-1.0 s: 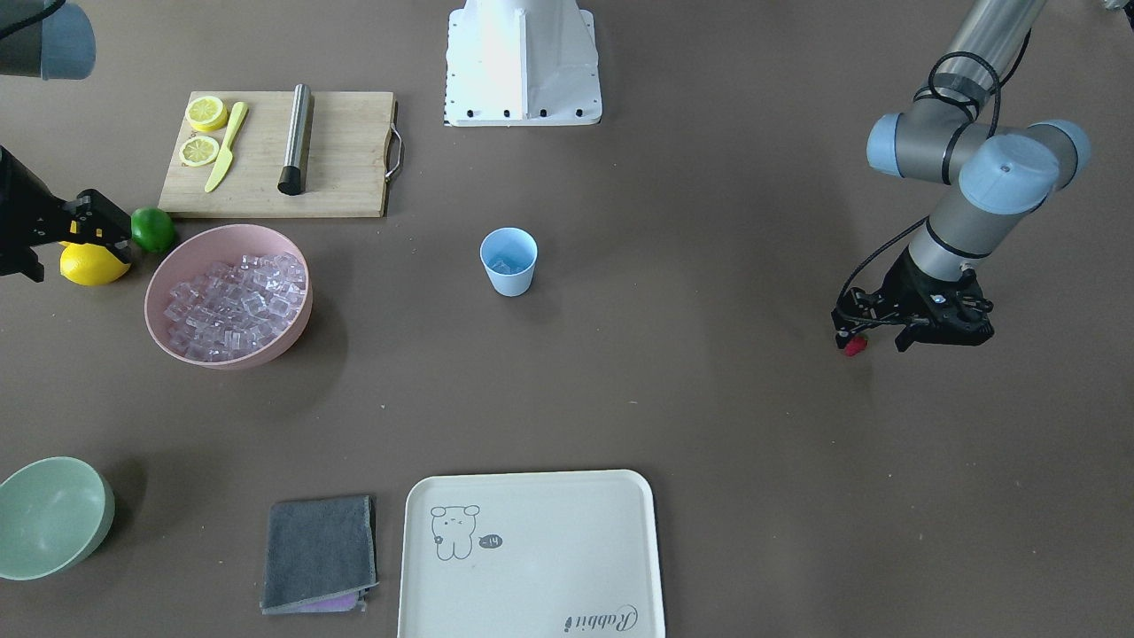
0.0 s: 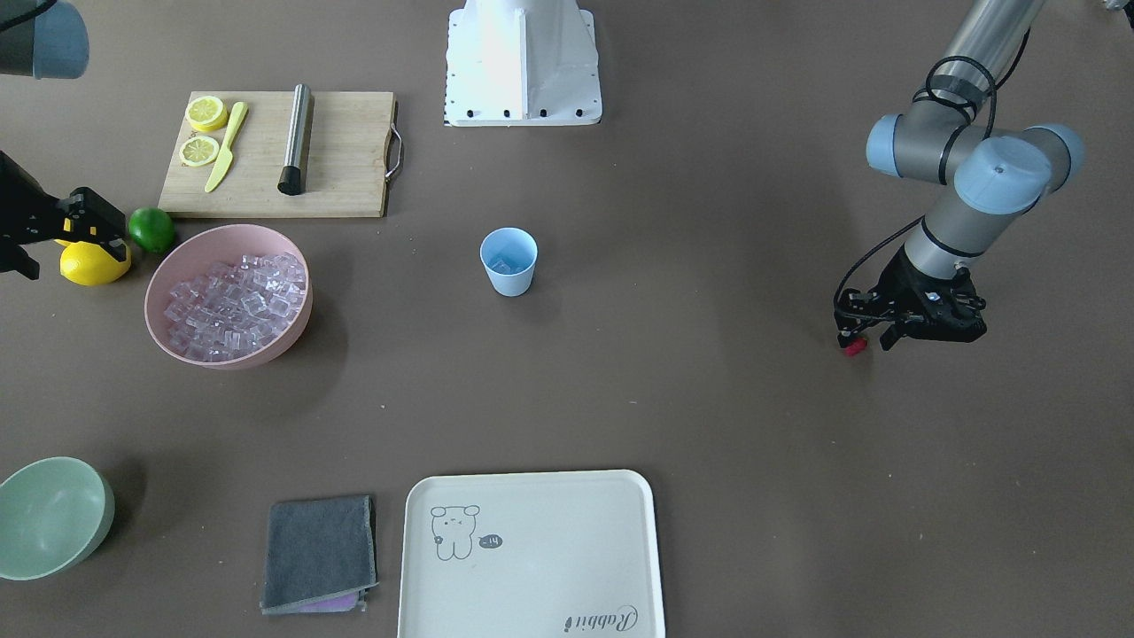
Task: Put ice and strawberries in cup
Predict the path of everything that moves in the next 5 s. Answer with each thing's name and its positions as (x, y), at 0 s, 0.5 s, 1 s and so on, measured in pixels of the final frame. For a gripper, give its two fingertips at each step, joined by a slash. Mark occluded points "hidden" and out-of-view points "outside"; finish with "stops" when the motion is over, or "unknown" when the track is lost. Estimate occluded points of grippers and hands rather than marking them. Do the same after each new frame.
red strawberry: (856, 346) (854, 346) (838, 325) (737, 284) (620, 240) (543, 218) (530, 232) (518, 247) (511, 256) stops
robot's left gripper: (881, 343)/(840, 340) (868, 339)/(836, 338) (845, 323)/(826, 322) (778, 270)/(759, 269) (622, 218)/(601, 218) (537, 206)/(515, 205) (520, 206)/(498, 205) (511, 221)/(488, 219) (534, 229)/(475, 225) (606, 238)/(540, 233) (775, 256)/(704, 247)
robot's right gripper: (122, 256)/(42, 273) (121, 256)/(41, 273) (114, 255)/(33, 271) (100, 253)/(19, 268) (72, 251)/outside (46, 248)/outside (44, 248)/outside (43, 247)/outside (42, 246)/outside (15, 242)/outside outside

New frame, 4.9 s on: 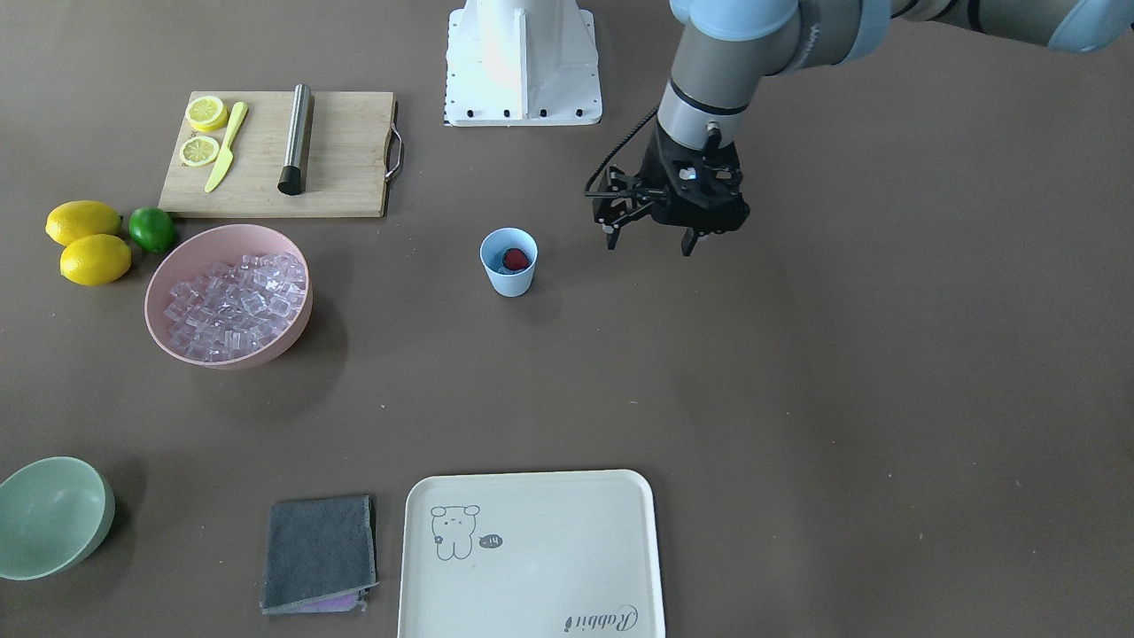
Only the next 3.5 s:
robot's left gripper: (731, 254)/(661, 245) (942, 249)/(868, 236) (1099, 202)/(1027, 193) outside/(1130, 171) outside stops

